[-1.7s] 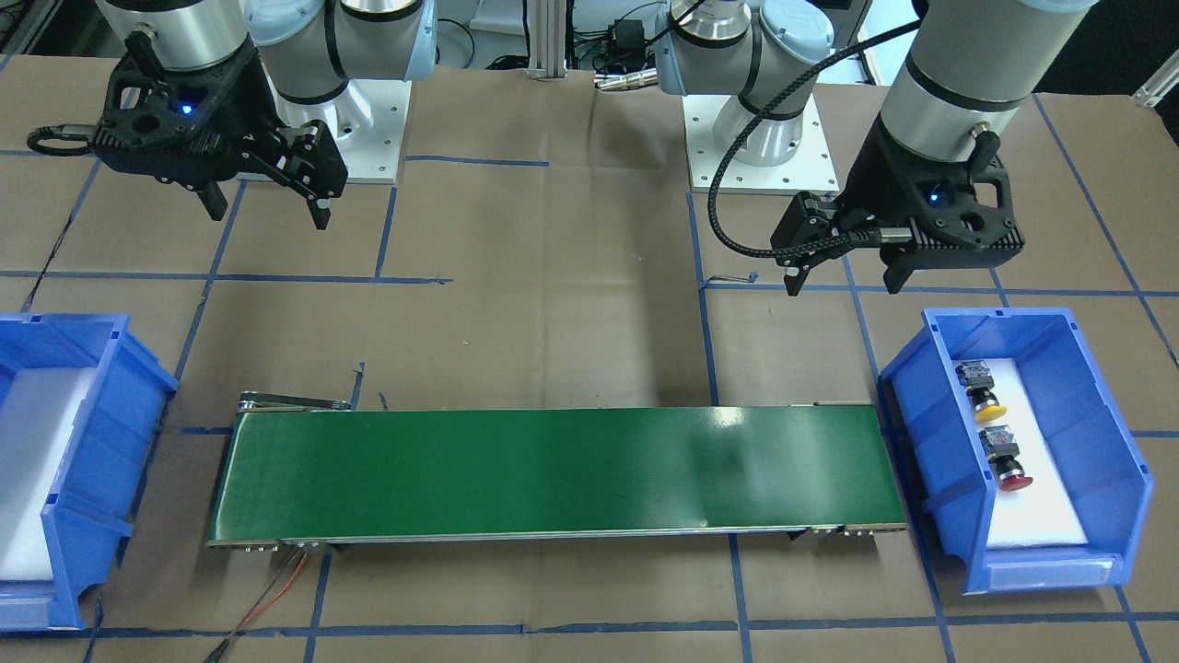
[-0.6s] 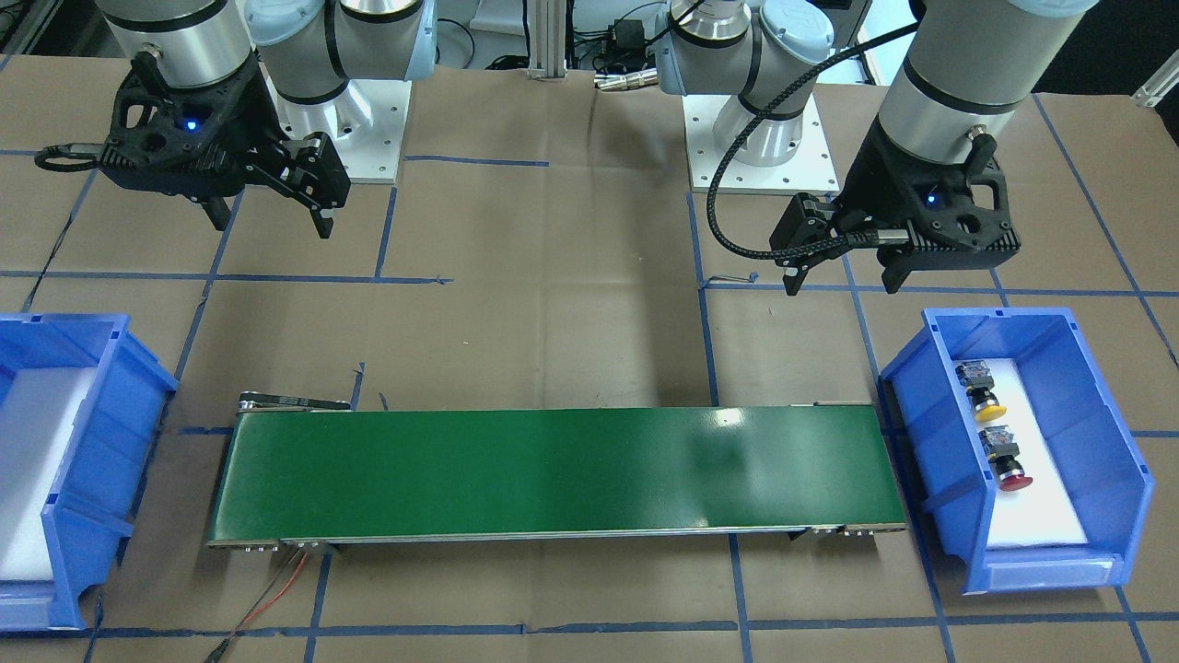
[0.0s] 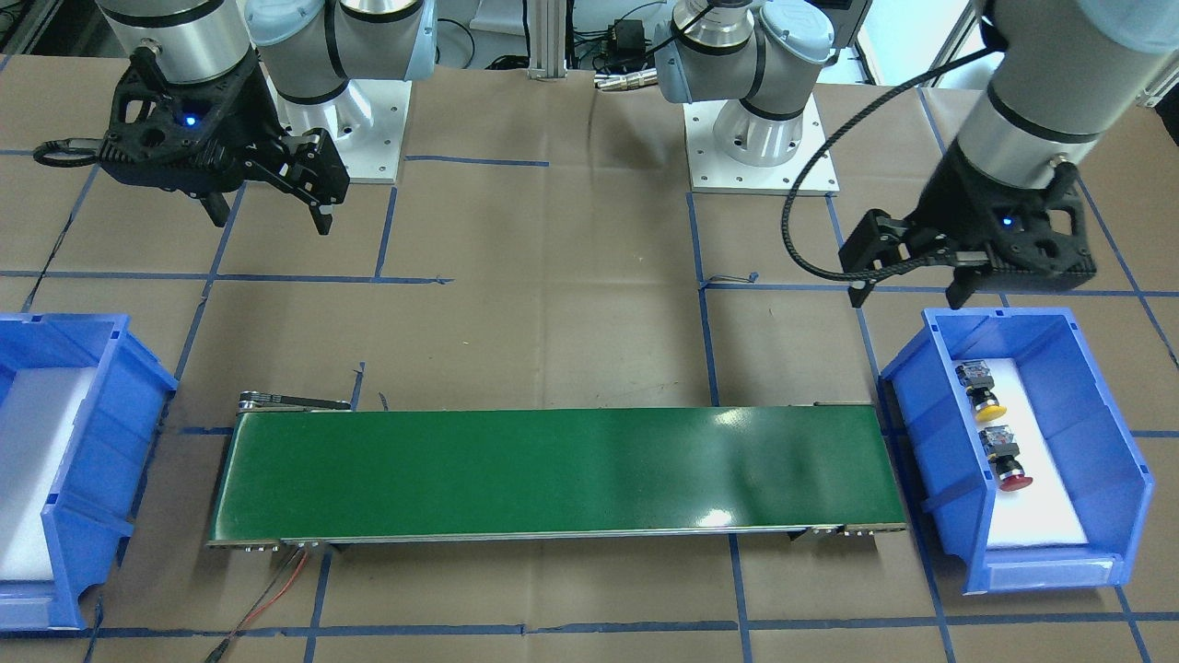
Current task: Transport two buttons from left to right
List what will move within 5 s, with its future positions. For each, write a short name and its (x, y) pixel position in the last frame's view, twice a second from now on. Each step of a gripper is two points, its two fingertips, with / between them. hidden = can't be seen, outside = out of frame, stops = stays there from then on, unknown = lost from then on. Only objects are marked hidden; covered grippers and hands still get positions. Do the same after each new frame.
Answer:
yellow push button: (982, 390) (982, 390) (982, 390) (982, 390) (982, 390) (982, 390) (982, 390) (995, 387) (1029, 376) (1058, 368) (1014, 383)
robot's left gripper: (947, 302)/(858, 300) (1106, 308)/(1022, 307) (1160, 331)/(1082, 329) (1107, 353)/(1036, 351) (1054, 359)/(988, 358) (1033, 372)/(969, 371) (1010, 388)/(949, 388) (994, 394)/(959, 395) (999, 393)/(973, 394) (1065, 374)/(1036, 375) (1101, 371)/(1068, 370)

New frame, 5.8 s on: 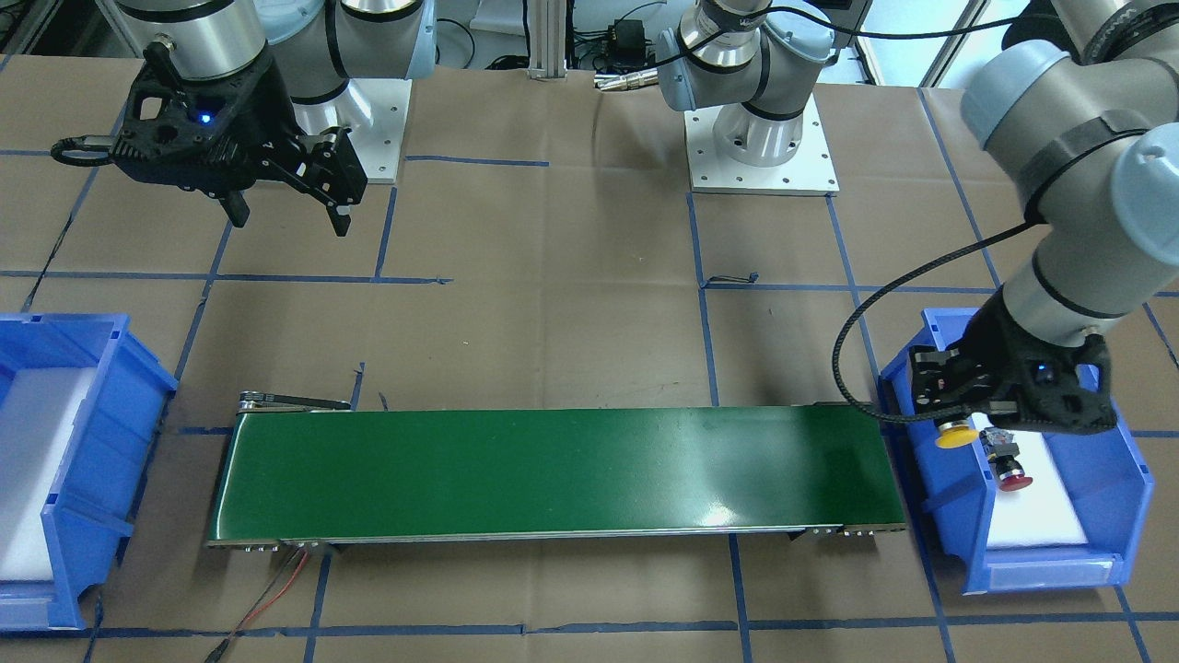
yellow push button: (947, 407) (866, 444) (826, 460) (816, 460) (799, 460) (781, 460) (766, 460) (752, 461) (737, 462) (723, 462) (708, 462)
robot's left gripper: (955, 412)/(919, 409) (865, 449)/(833, 447) (838, 462)/(808, 460) (865, 460)/(799, 455) (905, 419)/(823, 412) (968, 405)/(880, 397) (1080, 399)/(994, 391) (1108, 406)/(1031, 399) (1097, 441)/(1025, 438) (1062, 461)/(995, 459) (1043, 467)/(980, 465)

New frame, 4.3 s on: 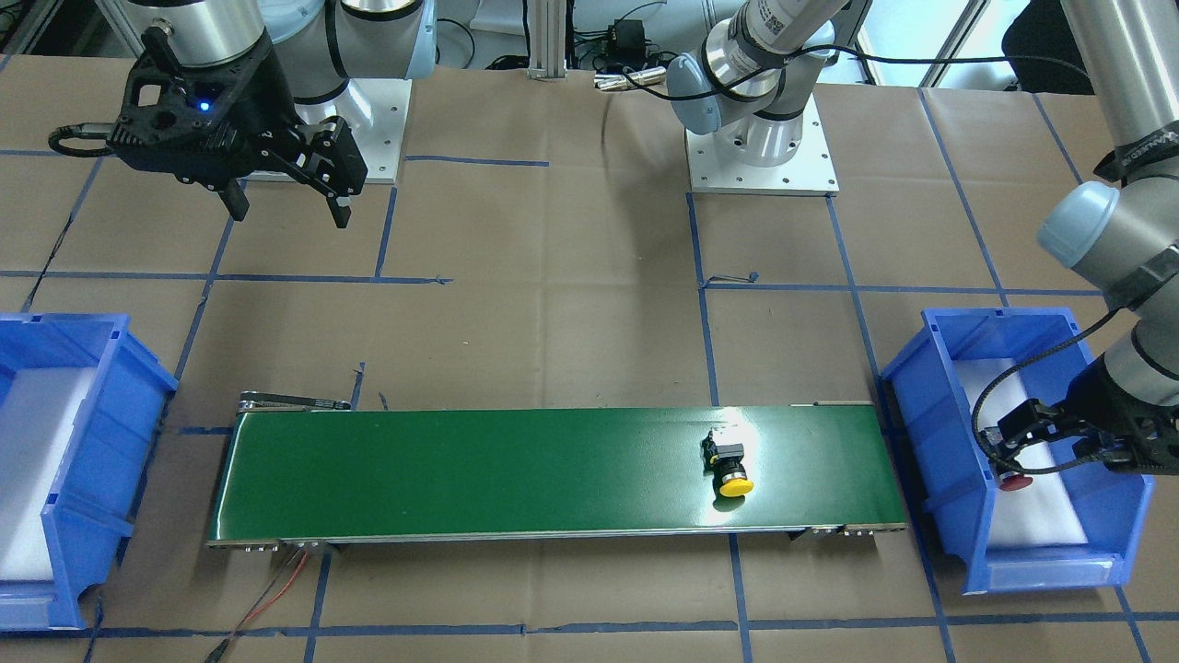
yellow push button: (728, 462) (714, 462) (700, 462) (685, 462) (670, 462) (654, 463) (639, 464) (623, 464) (606, 464) (588, 464) (570, 464)
red push button: (1006, 459) (1007, 458) (1008, 457) (1014, 453) (1055, 421) (1048, 406) (1018, 400) (960, 400) (901, 406) (886, 424) (872, 443)
robot's left gripper: (1075, 455)/(1006, 452) (1046, 466)/(980, 464) (1036, 469)/(980, 468) (1024, 470)/(1001, 470) (1060, 446)/(1035, 445) (1101, 408)/(1074, 407) (1053, 413)/(1024, 411) (950, 415)/(921, 414) (918, 419)/(890, 419) (897, 444)/(871, 445) (877, 466)/(853, 468)

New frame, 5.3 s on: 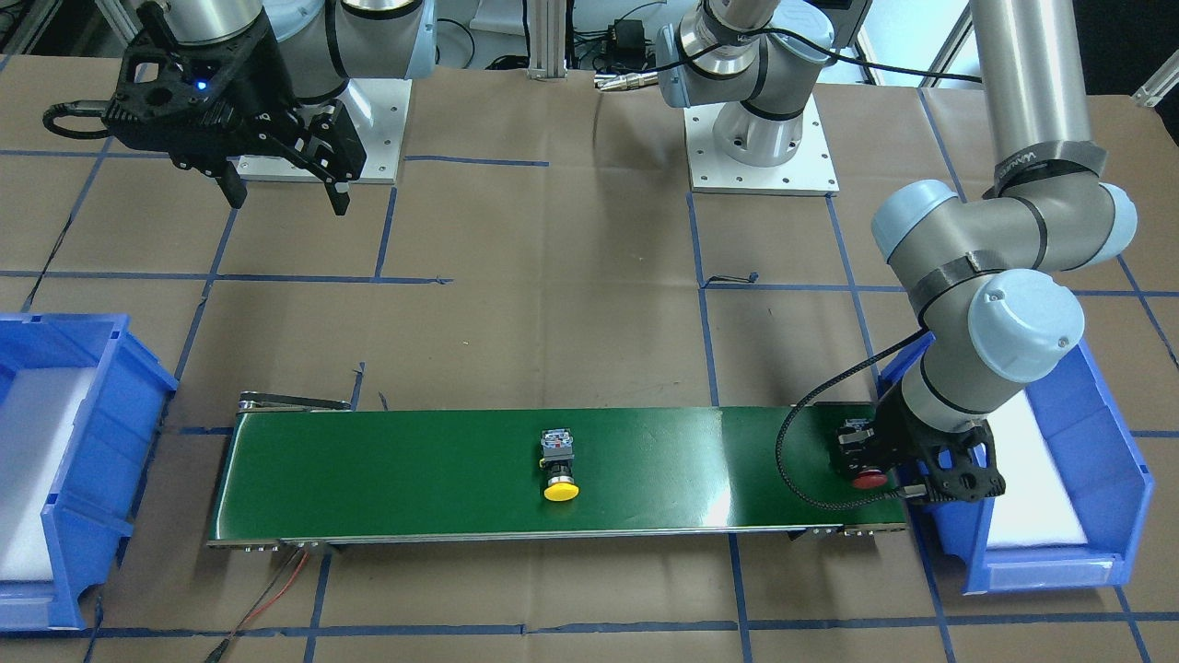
yellow push button: (558, 464) (540, 465) (523, 466) (505, 466) (487, 466) (470, 466) (450, 467) (430, 468) (409, 469) (390, 470) (372, 470)
red push button: (862, 455) (846, 457) (831, 459) (815, 460) (798, 460) (781, 460) (763, 462) (744, 462) (725, 462) (707, 463) (689, 464)
robot's left gripper: (874, 467)/(850, 469) (889, 467)/(841, 471) (931, 444)/(855, 450) (906, 360)/(825, 364) (875, 292)/(794, 294) (861, 281)/(779, 281) stops
robot's right gripper: (340, 210)/(246, 203) (339, 209)/(245, 202) (339, 210)/(245, 203) (340, 211)/(246, 205) (341, 212)/(247, 205) (343, 218)/(250, 211) (347, 316)/(255, 311) (356, 402)/(267, 397) (405, 446)/(321, 444) (429, 468)/(351, 467) (412, 473)/(352, 470)

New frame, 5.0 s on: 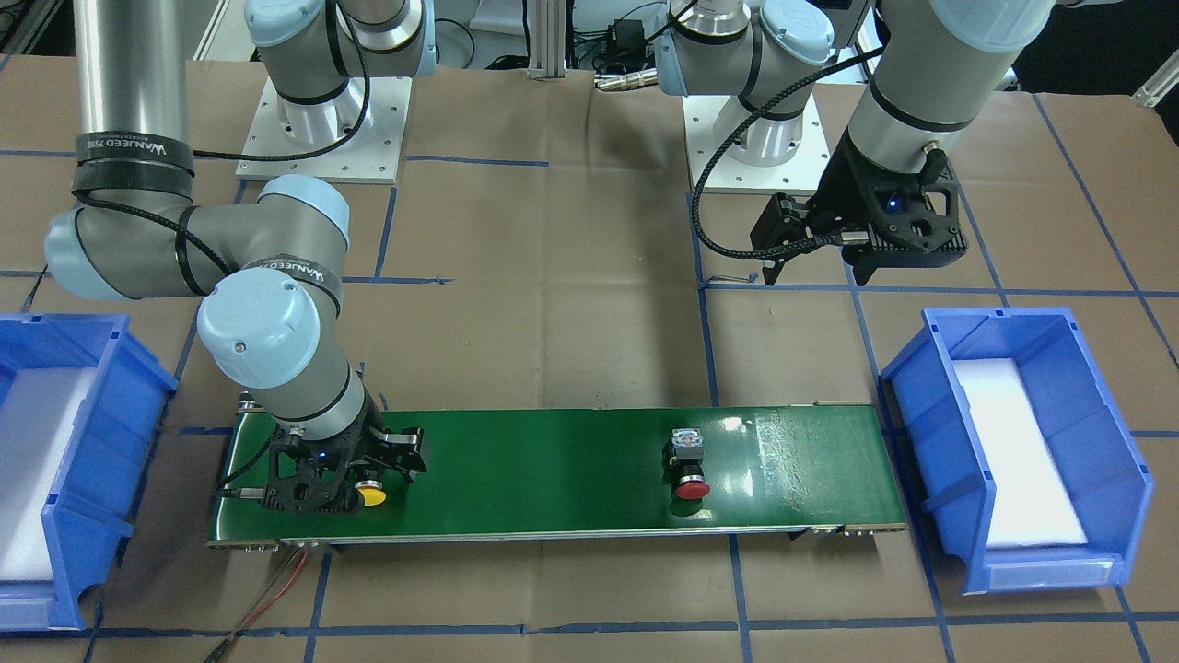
yellow push button: (370, 470) (249, 456) (127, 442) (65, 431) (28, 421) (13, 416) (33, 419) (53, 423) stops
red push button: (687, 464) (669, 464) (650, 464) (633, 465) (615, 465) (597, 466) (579, 466) (560, 466) (542, 466) (524, 467) (506, 468)
robot's right gripper: (410, 472)/(352, 469) (360, 459)/(327, 456) (199, 443)/(161, 440) outside (8, 417)/outside (33, 426)/(2, 425) (70, 423)/(40, 422) (78, 425)/(35, 423) (22, 430)/outside outside (133, 433)/(25, 435)

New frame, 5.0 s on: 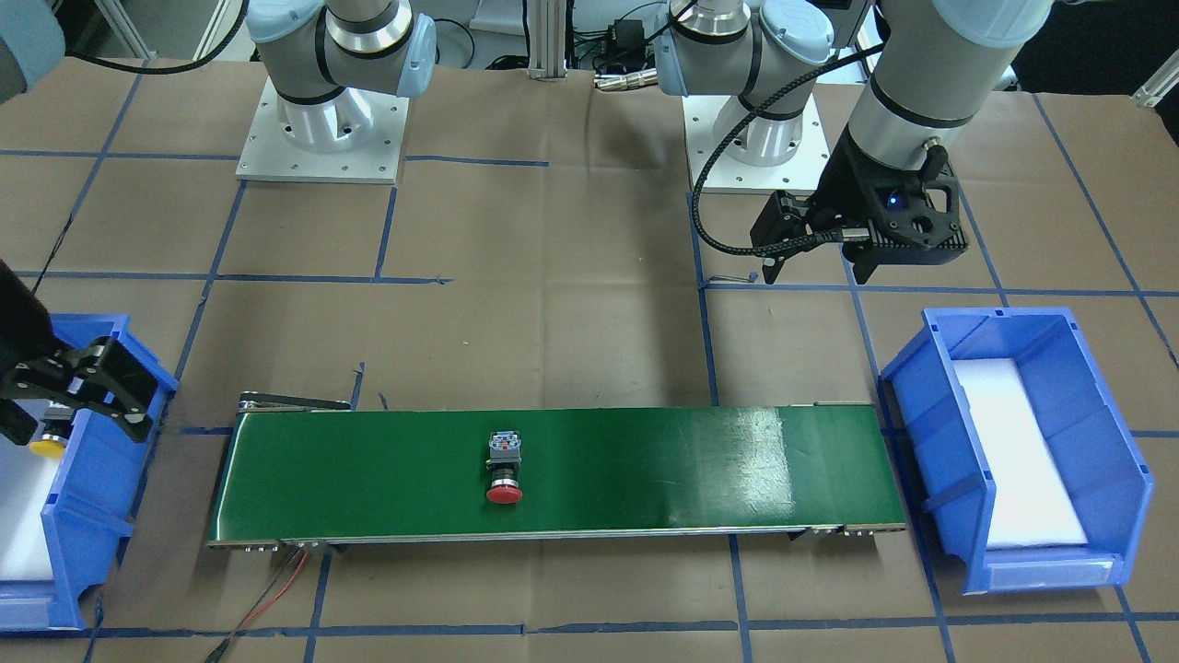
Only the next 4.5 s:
red push button: (505, 468) (486, 468) (468, 468) (452, 468) (435, 469) (418, 470) (400, 470) (381, 471) (360, 471) (329, 467)
robot's right gripper: (142, 432)/(33, 435) (231, 421)/(119, 425) (262, 419)/(152, 415) (278, 428)/(172, 424) (312, 442)/(216, 439) (345, 444)/(261, 441) (367, 455)/(288, 452) (399, 473)/(324, 470) (407, 468)/(335, 466) (363, 458)/(322, 456)

